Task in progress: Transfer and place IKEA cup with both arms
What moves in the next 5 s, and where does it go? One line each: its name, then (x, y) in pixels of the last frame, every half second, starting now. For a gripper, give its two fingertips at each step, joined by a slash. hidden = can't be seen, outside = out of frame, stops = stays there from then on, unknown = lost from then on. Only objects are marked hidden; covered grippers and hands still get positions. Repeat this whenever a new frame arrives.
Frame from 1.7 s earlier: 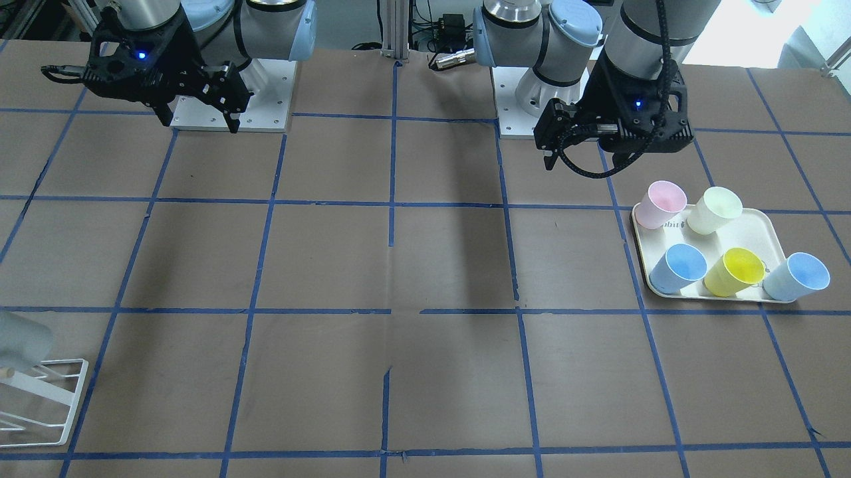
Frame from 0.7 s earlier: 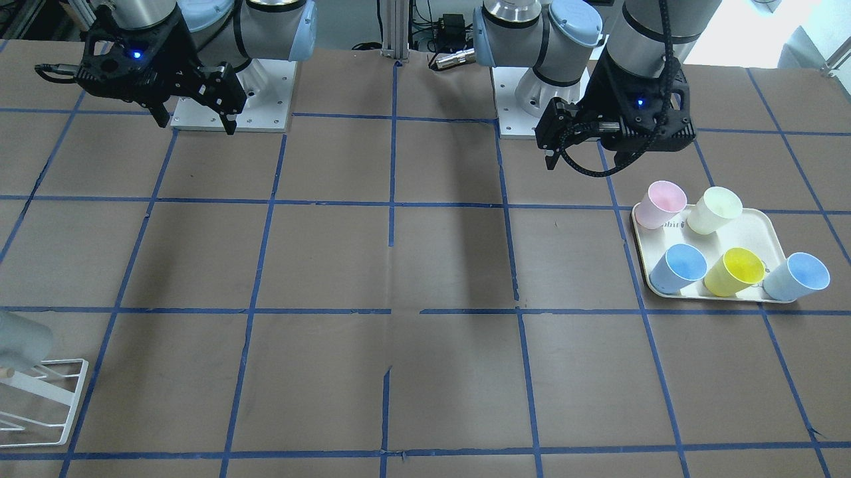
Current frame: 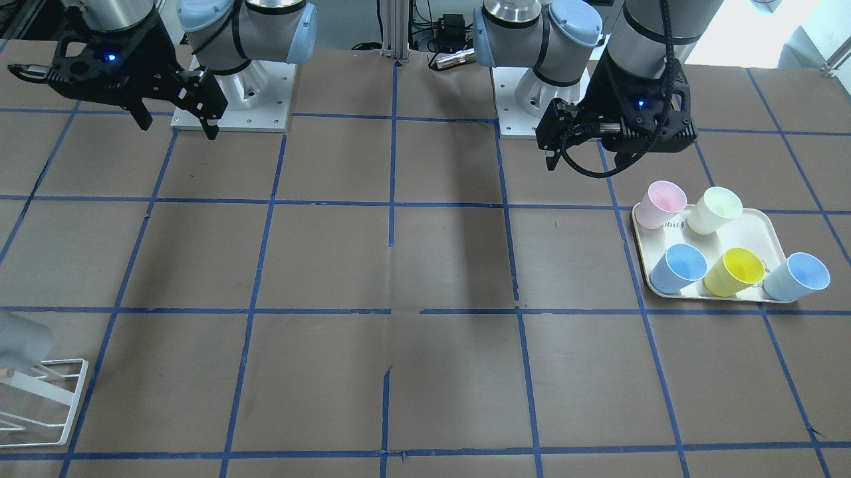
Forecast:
robot's right gripper: (189, 144)/(129, 133) (126, 172)/(62, 166) (70, 216)/(0, 216) (26, 248)/outside (16, 279)/outside (19, 307)/outside (23, 321)/outside (27, 326)/outside (30, 329)/outside (25, 333)/outside (16, 332)/outside

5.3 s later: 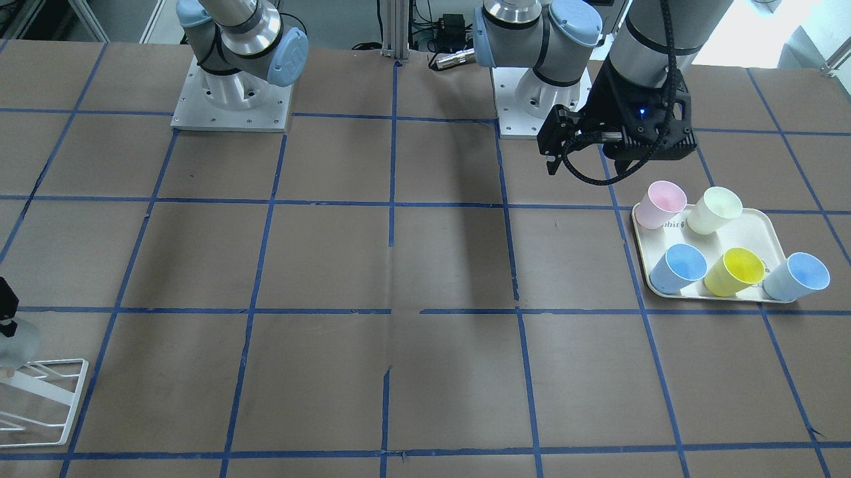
pale grey IKEA cup: (9, 341) (12, 295) (15, 250) (199, 222) (289, 185) (363, 148) (399, 131) (406, 130) (415, 127) (419, 131) (420, 133)
robot's left gripper: (615, 171)/(553, 171) (614, 169)/(552, 169) (598, 153)/(536, 146) (539, 142)/(487, 120) (499, 152)/(464, 117) (494, 166)/(485, 132) (463, 167)/(471, 132) (447, 166)/(459, 133) (437, 166)/(444, 137) (434, 158)/(437, 128) (432, 159)/(436, 134)
robot's right gripper: (5, 325)/outside outside (22, 231)/outside (207, 214)/(160, 217) (346, 173)/(310, 184) (377, 129)/(361, 148) (380, 126)/(380, 142) (392, 130)/(391, 144) (403, 127)/(401, 141) (404, 131)/(402, 145) (404, 134)/(402, 146)

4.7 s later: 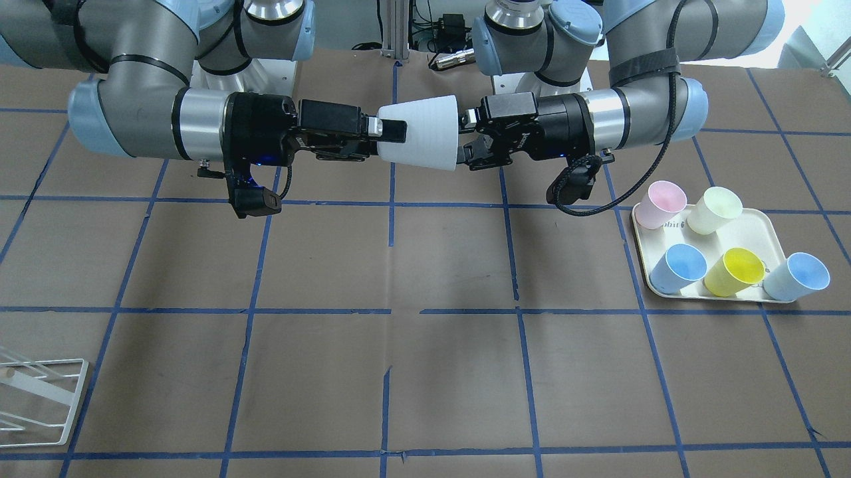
pale grey IKEA cup: (420, 133) (420, 133) (420, 133) (420, 131) (421, 126) (424, 124) (439, 139) (455, 155) (547, 160) (653, 164) (758, 169)
robot's left gripper: (434, 158)/(437, 129) (429, 159)/(433, 139) (428, 155)/(430, 139) (427, 148)/(429, 138) (428, 142)/(428, 139) (428, 139)/(428, 137) (431, 137)/(431, 136) (465, 160)/(464, 160) (557, 183)/(556, 183) (688, 178)/(686, 178) (780, 171)/(778, 171)
robot's right gripper: (404, 133)/(402, 145) (404, 134)/(402, 145) (403, 133)/(403, 145) (403, 134)/(403, 144) (404, 134)/(403, 144) (394, 144)/(394, 156) (346, 169)/(358, 171) (269, 210)/(274, 204) (233, 185)/(208, 172) (240, 158)/(190, 138) (250, 148)/(193, 135)

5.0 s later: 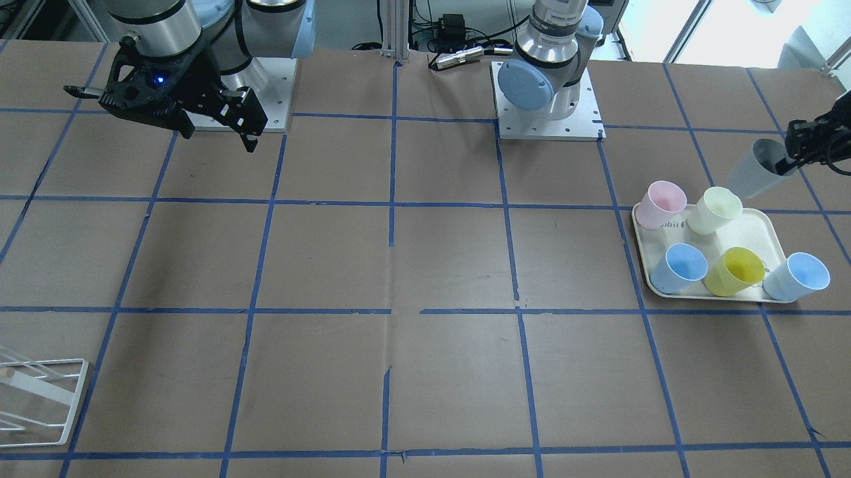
pale grey IKEA cup: (758, 169) (768, 186) (779, 203) (779, 209) (775, 211) stops
robot's left gripper: (780, 171)/(778, 171) (814, 186)/(812, 185) (805, 209)/(804, 209) (797, 216)/(796, 215) (793, 218)/(791, 218) (791, 218)/(790, 218) (790, 218)/(789, 217) (788, 219)/(784, 217) (797, 218)/(785, 214) (837, 215)/(798, 201) (835, 215)/(782, 200)
robot's right gripper: (250, 148)/(193, 135) (243, 142)/(184, 132) (235, 142)/(176, 132) (236, 142)/(177, 131) (235, 137)/(176, 126) (236, 135)/(177, 124) (236, 134)/(177, 123) (236, 132)/(178, 122) (237, 127)/(178, 117) stops

